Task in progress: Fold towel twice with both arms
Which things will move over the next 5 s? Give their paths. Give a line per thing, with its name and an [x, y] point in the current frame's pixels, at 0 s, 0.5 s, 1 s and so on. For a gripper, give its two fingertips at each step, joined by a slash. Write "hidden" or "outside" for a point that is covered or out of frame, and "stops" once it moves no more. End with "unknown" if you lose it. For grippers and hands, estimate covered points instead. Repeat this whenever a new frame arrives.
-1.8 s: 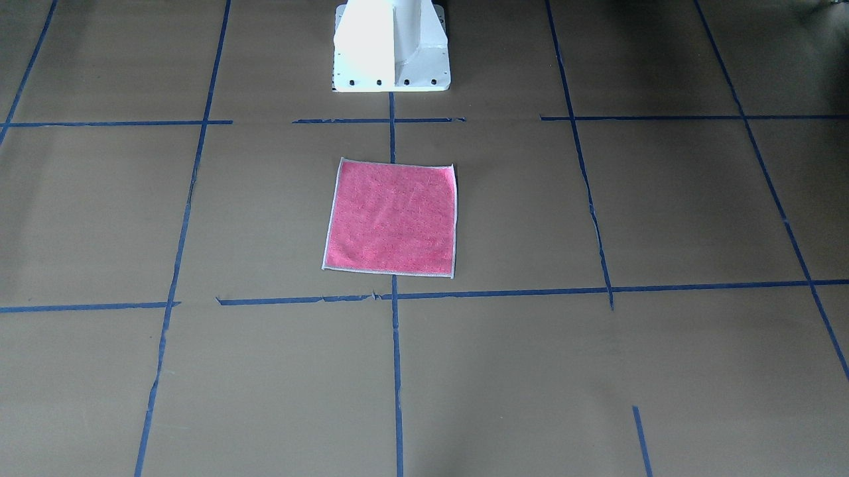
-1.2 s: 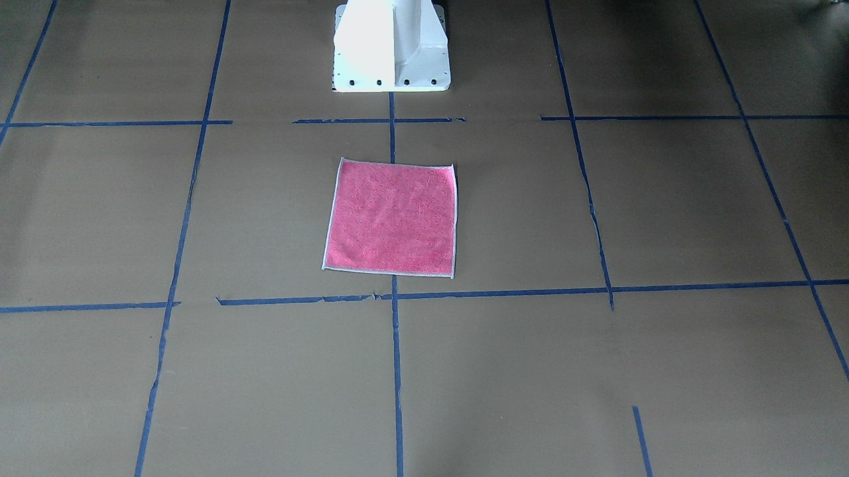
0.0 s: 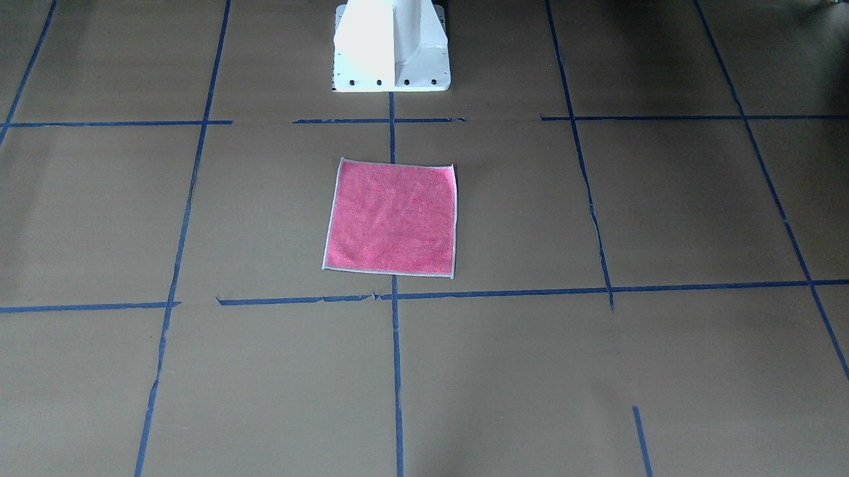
robot's left gripper: outside [783, 184]/[734, 185] [609, 172]/[563, 179] [514, 158]/[471, 168] [466, 167]/[432, 175] [460, 176]/[436, 182] [457, 177]/[439, 181] [451, 176]/[444, 178] [452, 175]/[452, 175] stops
robot's right gripper: outside outside outside [27, 226]/outside [109, 202]/[55, 205] [136, 198]/[84, 201] [140, 199]/[88, 201] [139, 199]/[88, 201] [154, 196]/[104, 197] [231, 190]/[186, 184] [327, 163]/[288, 154]

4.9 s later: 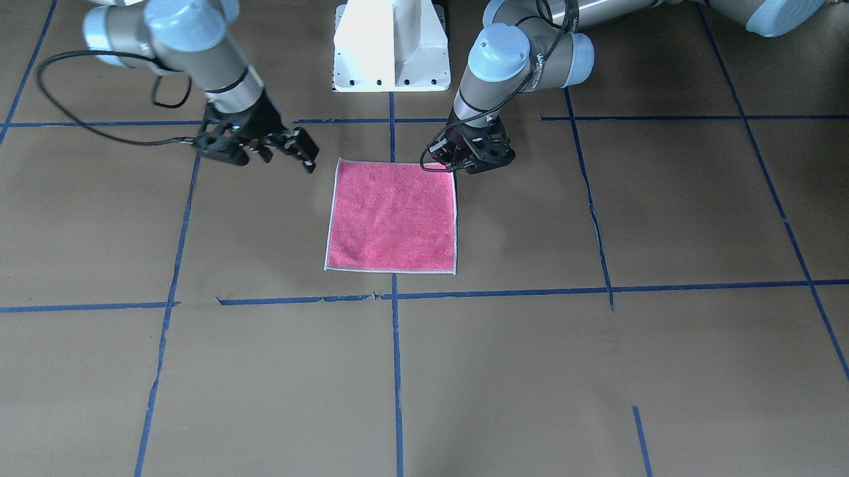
pink and grey towel: [393, 219] [393, 219] [393, 219] [393, 219] [393, 219] [393, 220] [393, 224] [393, 230] [393, 237] [393, 243] [392, 245]
robot's left gripper: [449, 171]/[448, 171] [448, 171]/[447, 171] [447, 171]/[446, 171] [447, 171]/[447, 171] [447, 171]/[447, 171] [447, 171]/[447, 172] [447, 176]/[447, 176] [450, 190]/[449, 190] [445, 203]/[444, 203] [450, 224]/[449, 224] [451, 233]/[451, 233]
robot's right gripper: [306, 171]/[267, 162] [357, 157]/[318, 148] [360, 166]/[325, 156] [353, 169]/[327, 162] [343, 170]/[334, 167] [343, 167]/[338, 166] [336, 176]/[336, 176] [329, 192]/[328, 191] [334, 202]/[333, 202] [332, 225]/[331, 225] [339, 245]/[338, 245]

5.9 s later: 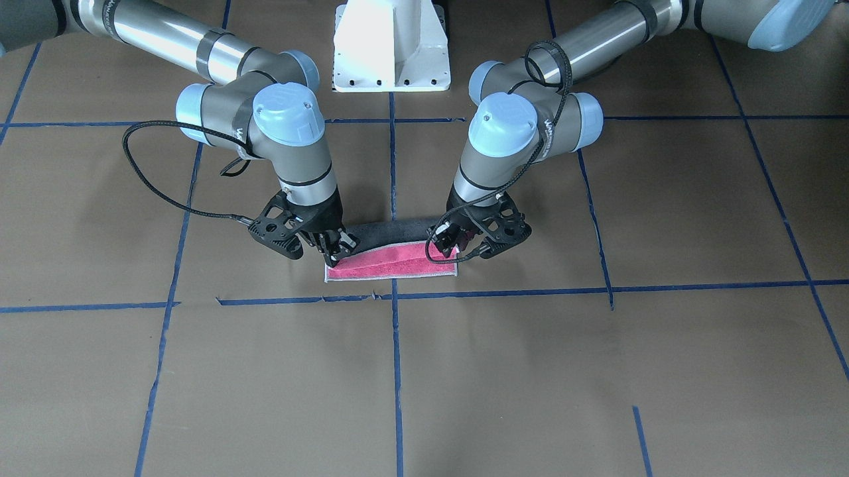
pink and grey towel: [391, 249] [390, 251] [389, 254] [389, 254] [389, 254] [389, 254] [388, 255] [388, 255] [384, 257] [373, 261] [361, 263]
robot's left gripper: [457, 251]/[446, 256] [486, 267]/[448, 289] [476, 262]/[437, 282] [451, 221]/[418, 240] [448, 210]/[420, 229] [442, 213]/[424, 226] [450, 219]/[433, 232] [450, 224]/[439, 232] [437, 225]/[437, 225] [404, 227]/[403, 228] [344, 245]/[343, 246]
robot's right gripper: [334, 263]/[334, 263] [320, 292]/[300, 279] [310, 313]/[271, 288] [281, 323]/[238, 300] [255, 329]/[212, 306] [253, 329]/[209, 306] [249, 329]/[206, 305] [248, 328]/[205, 304] [239, 330]/[196, 306] [185, 309]/[138, 294] [128, 291]/[79, 282]

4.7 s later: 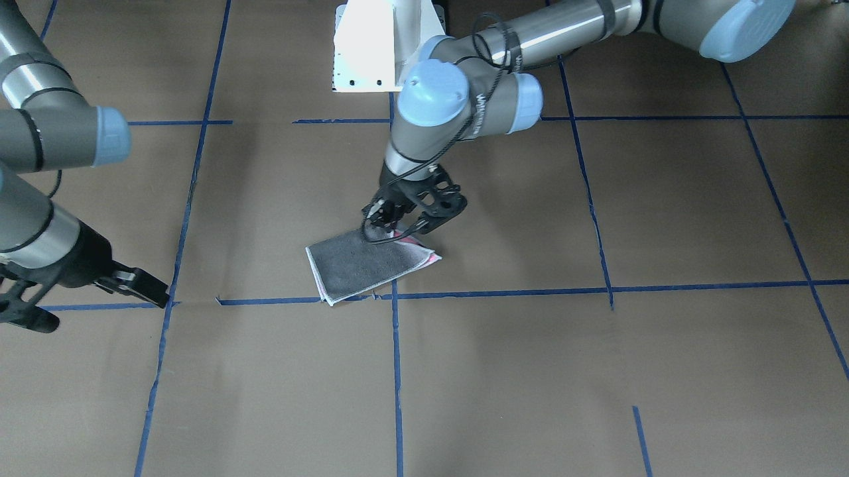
pink and grey towel: [369, 262] [355, 264] [342, 266] stops
robot's left gripper: [380, 234]/[379, 235] [328, 250]/[328, 250] [304, 260]/[304, 260] [299, 262]/[297, 262] [322, 253]/[276, 275] [424, 232]/[377, 254] [605, 188]/[556, 199] [804, 180]/[749, 186] outside outside outside
robot's right gripper: [158, 299]/[110, 287] [119, 289]/[70, 281] [115, 289]/[65, 281] [113, 289]/[64, 281] [110, 288]/[61, 280] [71, 280]/[18, 276] outside outside outside outside outside

